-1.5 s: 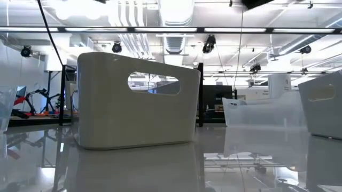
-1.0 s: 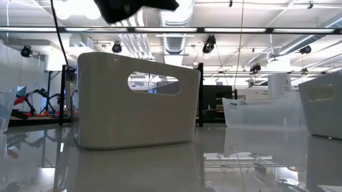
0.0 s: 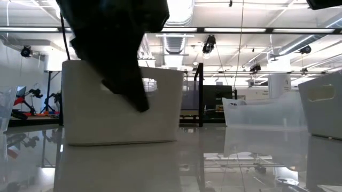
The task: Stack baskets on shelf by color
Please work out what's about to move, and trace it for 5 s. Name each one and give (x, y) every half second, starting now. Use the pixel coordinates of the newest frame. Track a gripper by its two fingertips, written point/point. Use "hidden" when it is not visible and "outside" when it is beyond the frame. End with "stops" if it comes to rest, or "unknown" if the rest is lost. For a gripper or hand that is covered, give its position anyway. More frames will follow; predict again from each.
white plastic basket: (122, 103) (123, 67) (125, 31) (110, 43) (102, 66) (100, 73) (97, 80) (96, 90) stops
left gripper: (144, 111)/(141, 107) (132, 75)/(131, 71) (119, 38)/(120, 36) (100, 48)/(103, 46) (89, 68)/(92, 66) (87, 73)/(91, 72) (88, 73)/(92, 71) (93, 63)/(99, 62) (96, 54)/(100, 53) outside outside
right gripper: (313, 9)/(308, 3) (313, 8)/(309, 2) (314, 7)/(310, 2) (314, 5)/(311, 1) (309, 4)/(305, 1) (301, 5)/(297, 1) (301, 5)/(298, 1) (301, 5)/(298, 1) (300, 5)/(296, 1) (290, 6)/(286, 2) (280, 6)/(276, 2)

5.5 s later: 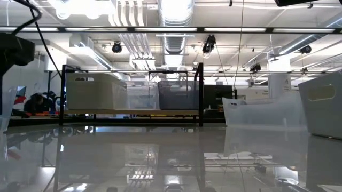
clear plastic basket: (4, 109) (43, 97) (55, 97) (55, 96) (55, 96) (55, 96) (72, 72) (98, 42) (118, 52) (138, 61) (147, 72)
left gripper: (0, 115)/(0, 113) (38, 98)/(48, 93) (42, 81)/(56, 79) (36, 39)/(31, 37) (48, 57)/(42, 54) (64, 92)/(63, 87) (78, 81)/(78, 77) (93, 49)/(89, 47) (106, 54)/(105, 52) (120, 58)/(122, 56) (126, 62)/(129, 60)
right gripper: (278, 6)/(275, 2) (279, 3)/(276, 0) (279, 3)/(276, 0) (279, 3)/(276, 0) (279, 3)/(276, 0) (278, 3)/(275, 0) (278, 8)/(274, 2) (278, 14)/(273, 5) outside outside outside

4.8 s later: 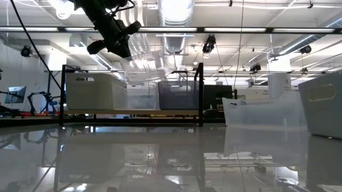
clear plastic basket: (150, 67) (142, 78) (136, 87) stops
gray translucent basket: hidden hidden hidden hidden hidden hidden hidden hidden hidden (289, 75) (206, 87)
white plastic basket: (324, 105) (324, 105) (324, 105) (324, 105) (324, 105) (324, 105) (324, 105) (324, 105) (324, 105) (324, 105) (310, 111)
left gripper: (128, 61)/(131, 59) (123, 64)/(126, 62) (118, 65)/(123, 63) (130, 48)/(136, 45) (138, 60)/(141, 59) (140, 72)/(139, 72) (127, 49)/(108, 55) (114, 25)/(77, 37) (110, 16)/(64, 32) (111, 16)/(64, 35) (111, 17)/(64, 36)

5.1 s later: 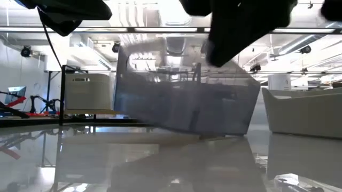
gray translucent basket: (185, 90) (181, 101) (181, 101) (174, 68) (167, 36) (167, 41) (178, 62) (183, 71) (181, 73) (183, 74) (185, 75)
gray translucent basket: (179, 95) (179, 95) (179, 95) (179, 95) (179, 95) (179, 95) (181, 95) (185, 95) stops
left gripper: (111, 18)/(64, 36) (110, 14)/(62, 34) (108, 11)/(60, 33) (73, 8)/(41, 22) (37, 6)/(22, 10) (16, 6)/(11, 5) (16, 8)/(11, 7) (16, 7)/(11, 6) (16, 7)/(11, 6) (18, 8)/(13, 7) (21, 8)/(15, 7)
right gripper: (216, 67)/(210, 60) (177, 23)/(173, 19) (126, 90)/(143, 96) (143, 66)/(152, 69) (159, 42)/(162, 41) (173, 50)/(171, 47) (184, 68)/(182, 65) (191, 74)/(189, 72) (189, 67)/(188, 65) (190, 69)/(189, 66) (192, 72)/(190, 69)

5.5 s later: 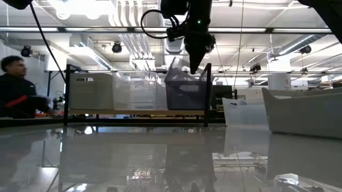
gray translucent basket: (188, 76) (185, 71) (185, 76) (185, 76) (183, 72) (187, 77) (191, 84) (190, 89) stops
left gripper: (23, 9)/(18, 8) (37, 7)/(33, 7) (143, 15)/(94, 25) (149, 41)/(139, 43) (156, 54)/(154, 55) (170, 61)/(168, 63) (176, 73)/(174, 76) (162, 65)/(160, 68) (142, 56)/(139, 58) (138, 49)/(136, 52) (139, 45)/(137, 48)
right gripper: (193, 75)/(191, 73) (191, 65)/(190, 62) (195, 51)/(193, 49) (185, 63)/(183, 60) (179, 64)/(177, 62) (181, 67)/(178, 65) (181, 72)/(179, 70) (178, 74)/(175, 73) (198, 59)/(195, 57) (220, 78)/(218, 76) (213, 101)/(211, 98)

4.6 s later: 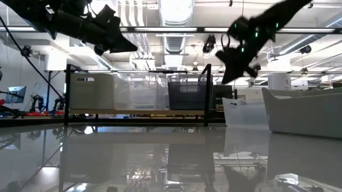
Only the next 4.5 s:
gray translucent basket: (190, 90) (190, 90) (189, 90) (188, 90) (184, 90) (182, 90) (182, 90) (182, 90) (182, 90) (186, 90)
gray translucent basket: (190, 95) (190, 95) (189, 95) (188, 95) (184, 95) (182, 95) (182, 95) (182, 95) (182, 95) (186, 96)
left gripper: (138, 48)/(136, 51) (139, 45)/(137, 48) (139, 45)/(137, 48) (140, 46)/(138, 49) (141, 45)/(139, 48) (128, 40)/(126, 41) (94, 44)/(92, 42) (60, 61)/(62, 60) (52, 85)/(55, 83) (67, 90)/(70, 88)
right gripper: (224, 84)/(222, 82) (212, 102)/(210, 99) (214, 102)/(212, 100) (214, 97)/(212, 95) (205, 97)/(203, 95) (203, 90)/(201, 88) (204, 82)/(203, 80) (210, 87)/(209, 84) (220, 81)/(218, 79) (222, 77)/(220, 75)

